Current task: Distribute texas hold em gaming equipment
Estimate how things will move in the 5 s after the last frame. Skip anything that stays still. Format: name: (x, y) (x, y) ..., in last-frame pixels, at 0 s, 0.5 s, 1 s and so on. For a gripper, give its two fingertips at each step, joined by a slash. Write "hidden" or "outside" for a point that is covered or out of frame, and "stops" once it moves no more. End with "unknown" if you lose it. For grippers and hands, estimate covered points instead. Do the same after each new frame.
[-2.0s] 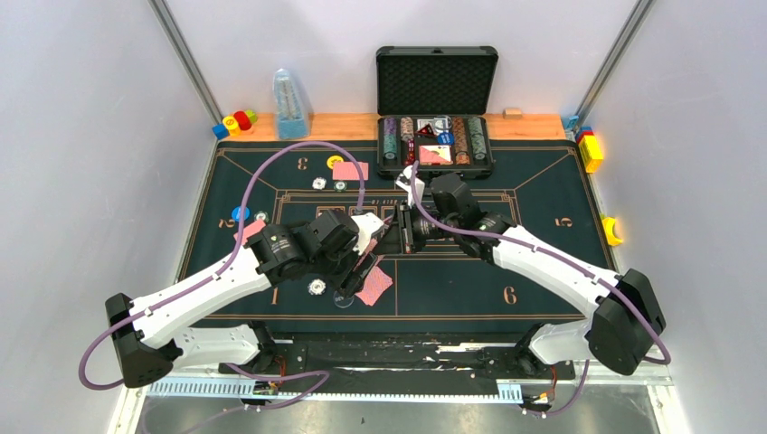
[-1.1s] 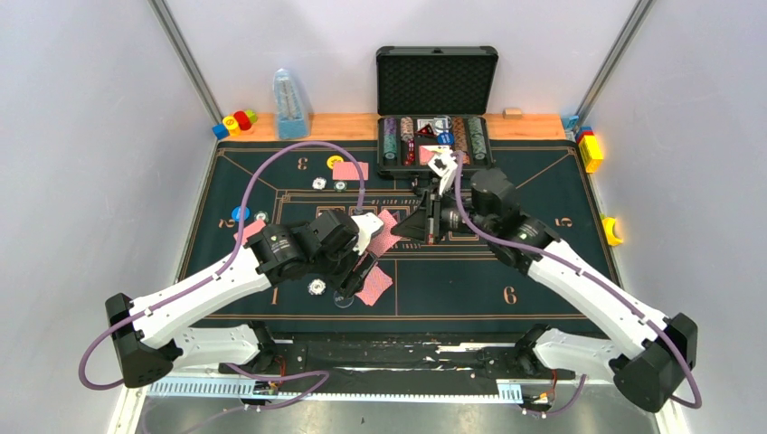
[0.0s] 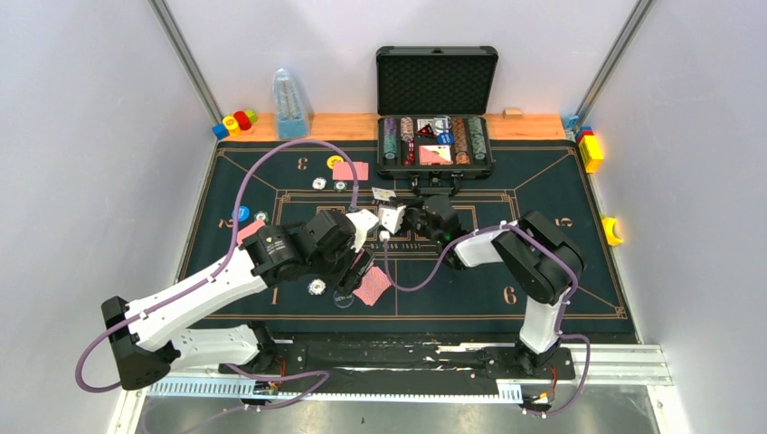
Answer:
red-backed playing card: (383, 194) (373, 214) (366, 220) stops
right gripper: (391, 198)/(391, 201) (378, 220)/(378, 224) (370, 227)/(370, 232) (366, 226)/(368, 235) (366, 222)/(368, 236) (392, 193)/(394, 207) (419, 164)/(421, 177) (436, 125)/(441, 143) (397, 188)/(413, 195) (377, 221)/(397, 222) (384, 229)/(402, 229)

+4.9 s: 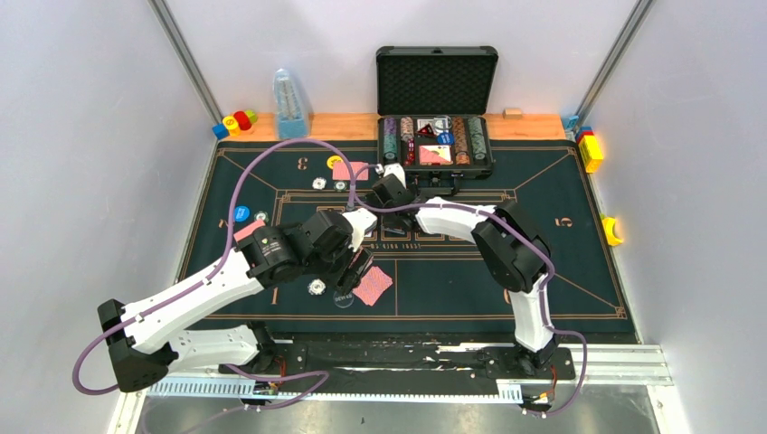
black and red triangular marker: (393, 223) hidden (454, 234) (454, 234) hidden (483, 227) hidden hidden (507, 224) stops
right gripper: (383, 229)/(401, 229) (388, 231)/(406, 231) (445, 220)/(461, 225) (455, 225)/(472, 229) (433, 237)/(451, 239) (445, 229)/(462, 234) (459, 217)/(475, 226) (419, 224)/(425, 235) (375, 238)/(376, 250) (360, 249)/(366, 261) (361, 247)/(366, 259)

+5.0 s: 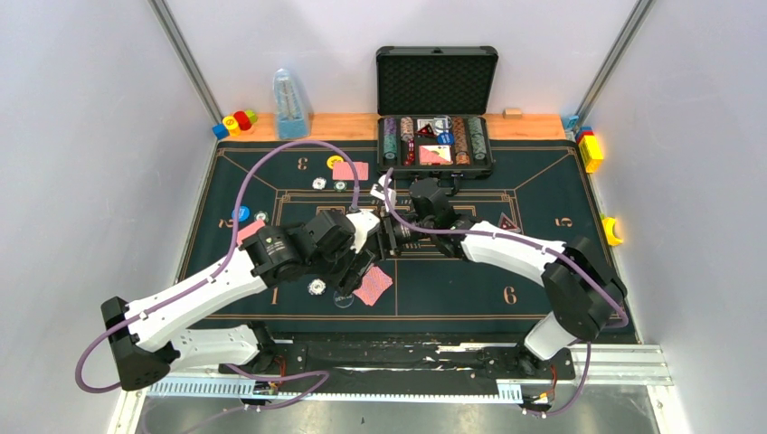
red-backed playing card: hidden hidden hidden (368, 251) (378, 240) (388, 198) (394, 177) (397, 207) (394, 221) stops
right gripper: (361, 247)/(366, 259) (362, 246)/(366, 257) (365, 246)/(367, 253) (369, 247)/(370, 251) (383, 233)/(384, 235) (401, 198)/(401, 201) (401, 181)/(402, 185) (401, 211)/(403, 214) (400, 229)/(402, 233) (396, 227)/(397, 232) (397, 224)/(399, 232)

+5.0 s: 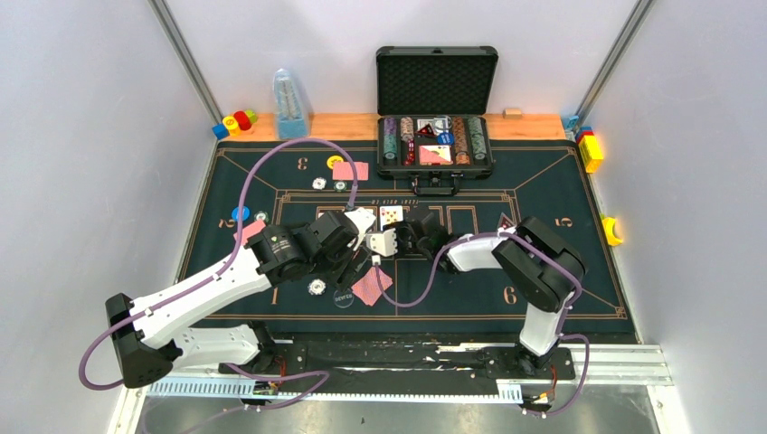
left gripper: (369, 253)/(360, 243) (368, 252)/(360, 242) (369, 253)/(360, 244) (376, 258)/(366, 249) stops
right gripper: (397, 224)/(399, 233) (396, 217)/(402, 234) (423, 168)/(427, 194) (443, 156)/(445, 178) (400, 240)/(404, 251) (371, 251)/(377, 263) stops

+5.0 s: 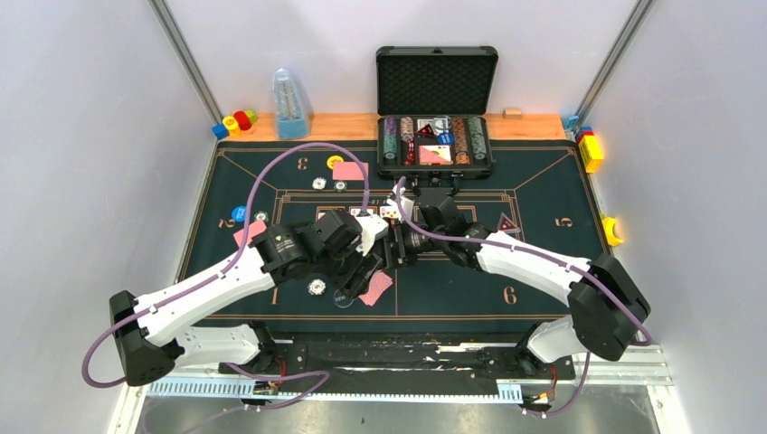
red-backed playing card: hidden hidden hidden (374, 258) (374, 258) (374, 258) (377, 255) (387, 249) (411, 234) (430, 231) (435, 231)
right gripper: (369, 252)/(374, 263) (372, 247)/(376, 259) (375, 247)/(378, 257) (379, 249)/(380, 254) (381, 251)/(382, 255) (382, 255)/(383, 259) (387, 254)/(388, 257) (398, 247)/(399, 250) (423, 233)/(423, 236) (441, 224)/(442, 227) (442, 218)/(445, 220)

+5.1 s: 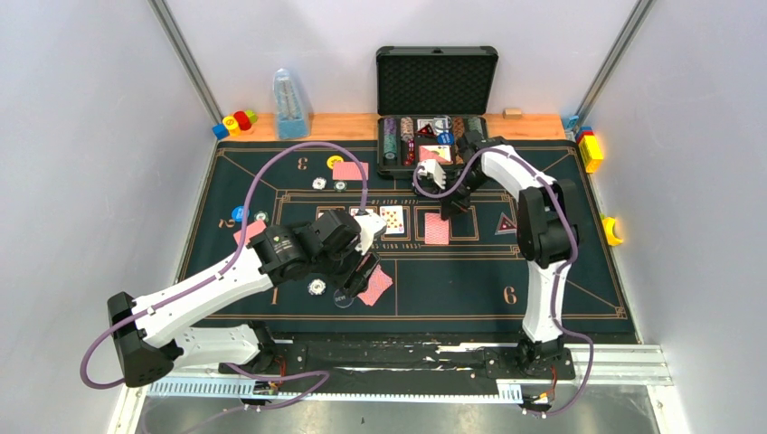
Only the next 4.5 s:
right gripper: (442, 216)/(446, 218) (439, 211)/(442, 213) (436, 210)/(440, 212) (434, 211)/(440, 213) (430, 215)/(440, 213) (428, 208)/(447, 213) (408, 217)/(422, 231) (373, 241)/(376, 254) (364, 249)/(370, 261) (365, 248)/(370, 260)

